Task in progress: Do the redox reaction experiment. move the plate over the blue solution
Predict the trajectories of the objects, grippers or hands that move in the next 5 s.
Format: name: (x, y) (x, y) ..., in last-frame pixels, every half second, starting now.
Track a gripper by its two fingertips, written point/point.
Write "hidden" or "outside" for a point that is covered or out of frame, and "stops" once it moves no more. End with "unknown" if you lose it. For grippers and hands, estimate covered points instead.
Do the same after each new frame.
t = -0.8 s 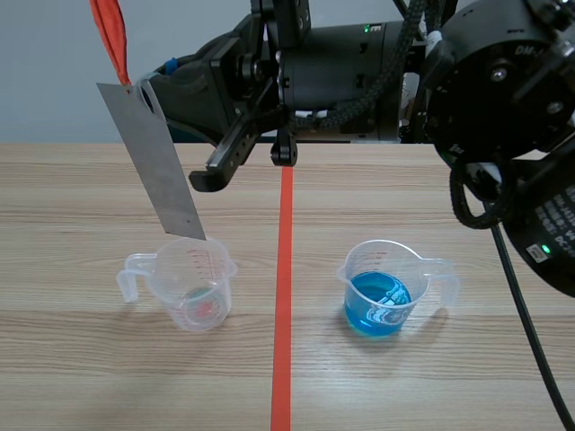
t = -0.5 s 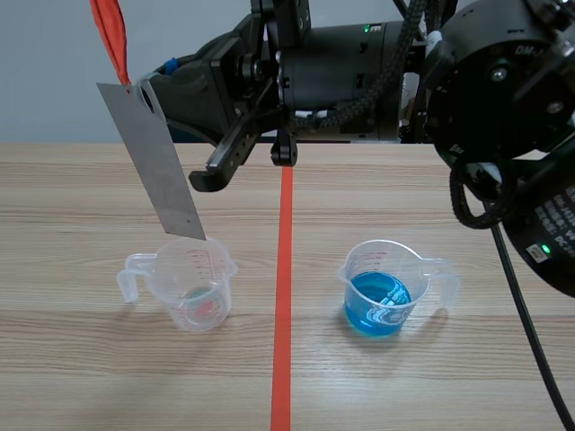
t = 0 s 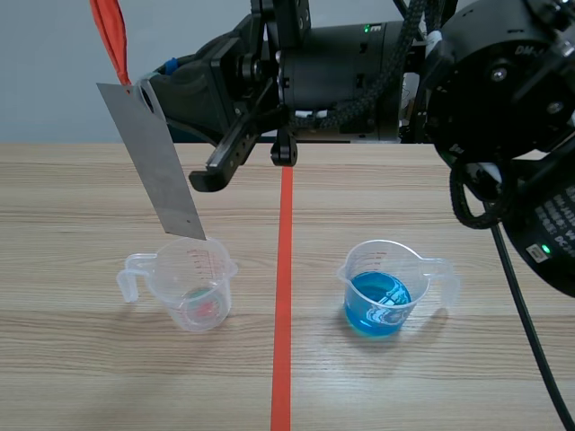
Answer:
metal plate with red ribbon: (151, 153) (148, 152) (227, 136) (306, 129) (366, 156) (404, 179) (448, 176) (430, 189) (418, 184) stops
robot's left gripper: outside outside outside outside outside outside (78, 304)/(110, 382) (167, 273)/(167, 273) (250, 252)/(250, 252) (285, 240)/(285, 240) (314, 235)/(314, 235)
robot's right gripper: (153, 89)/(153, 89) (152, 88)/(152, 87) (221, 54)/(222, 53) (334, 50)/(335, 49) (412, 76)/(412, 75) (452, 113)/(452, 112) (501, 118)/(502, 117) (478, 135)/(478, 135) (468, 129)/(469, 128) stops

